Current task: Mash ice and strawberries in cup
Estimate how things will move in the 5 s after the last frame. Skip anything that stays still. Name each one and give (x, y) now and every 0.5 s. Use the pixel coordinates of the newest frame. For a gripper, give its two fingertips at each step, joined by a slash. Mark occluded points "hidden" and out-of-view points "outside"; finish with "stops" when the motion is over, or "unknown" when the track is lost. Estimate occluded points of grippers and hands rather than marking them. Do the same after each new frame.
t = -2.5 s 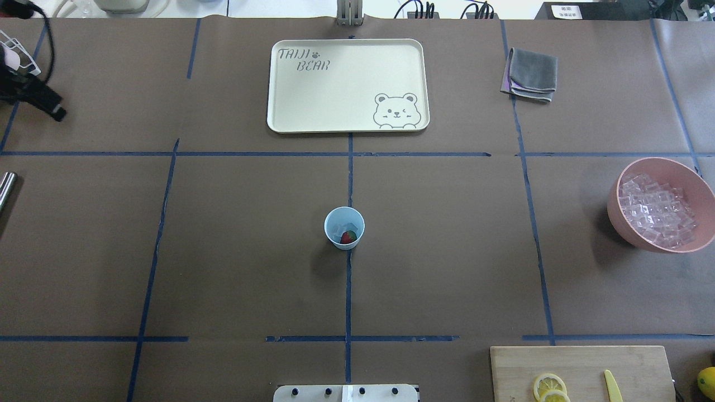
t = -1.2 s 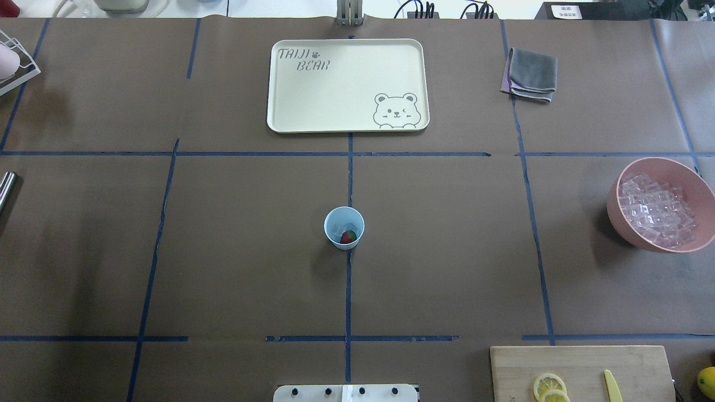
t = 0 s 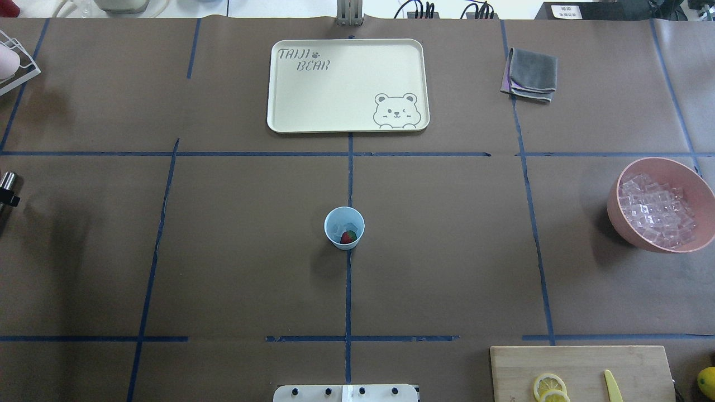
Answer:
steel muddler with black tip: (2, 197) (14, 189) (25, 181) (52, 151) (196, 143) (288, 160) (327, 161) (342, 169) (344, 185) (345, 203) (346, 213)
robot's left gripper: outside/(17, 189) (2, 181)/(14, 184) (25, 156)/(36, 160) (95, 92)/(104, 99) (215, 110)/(220, 120) (301, 130)/(305, 143) (346, 141)/(351, 157) (349, 141)/(353, 158) (352, 170)/(357, 185) (351, 179)/(355, 194) (352, 192)/(356, 207)

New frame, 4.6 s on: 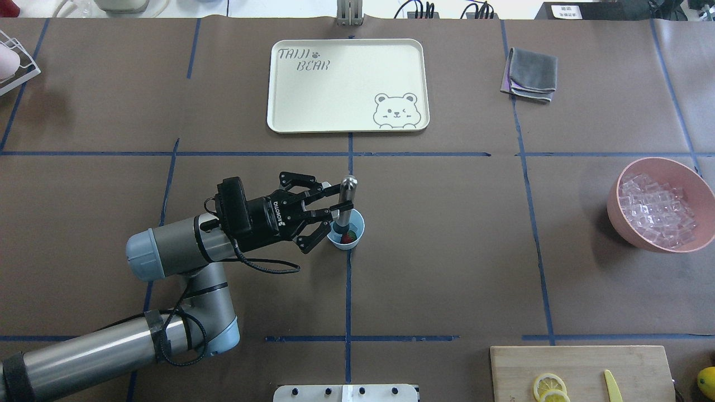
steel muddler with black tip: (345, 205) (346, 213) (344, 193) (333, 170) (314, 160) (294, 150) (183, 126) (73, 101) hidden hidden hidden
robot's left gripper: (351, 182)/(355, 197) (352, 192)/(356, 207) (349, 174)/(354, 189) (354, 139)/(361, 155) (372, 120)/(382, 137) (315, 118)/(325, 133) (218, 104)/(227, 119) (91, 69)/(102, 82) outside outside outside

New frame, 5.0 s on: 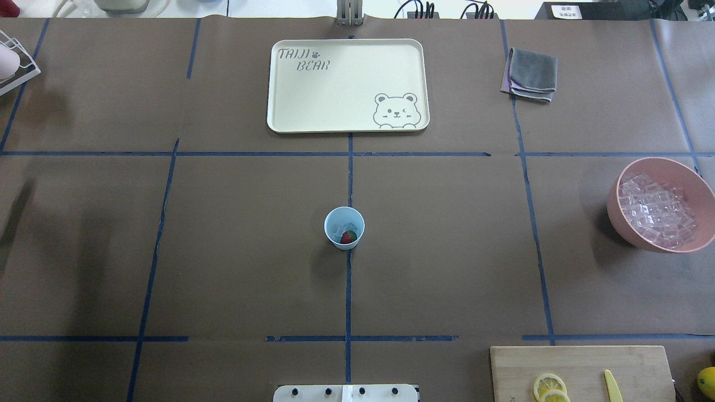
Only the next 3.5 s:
robot's left gripper: outside outside/(12, 191) outside/(22, 197) outside outside outside outside outside

